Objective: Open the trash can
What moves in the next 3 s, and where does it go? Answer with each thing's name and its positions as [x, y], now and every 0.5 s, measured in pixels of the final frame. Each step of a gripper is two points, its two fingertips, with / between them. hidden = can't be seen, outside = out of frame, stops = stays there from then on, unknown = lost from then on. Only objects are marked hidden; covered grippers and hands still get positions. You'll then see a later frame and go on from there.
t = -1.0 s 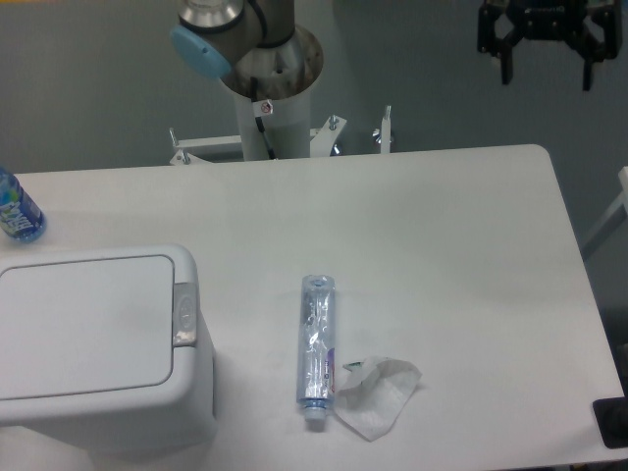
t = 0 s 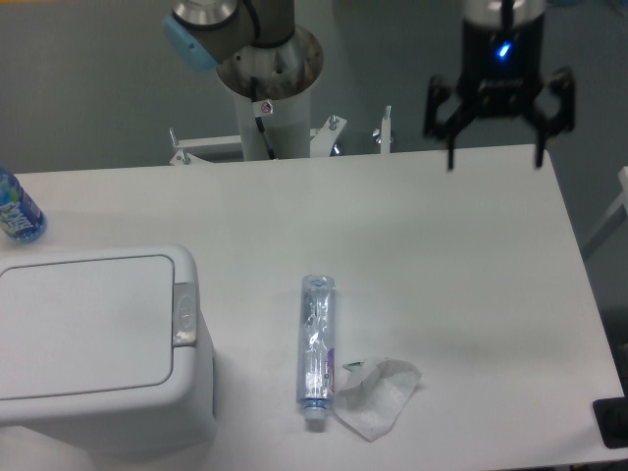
white trash can lid: [83, 327] [83, 327] [83, 327] [83, 327] [83, 327] [11, 301] [2, 309]
gripper: [536, 163]/[455, 167] [428, 248]/[350, 255] [317, 289]/[239, 292] [270, 310]/[192, 310] [267, 315]/[189, 314] [269, 322]/[192, 322] [295, 315]/[213, 317]

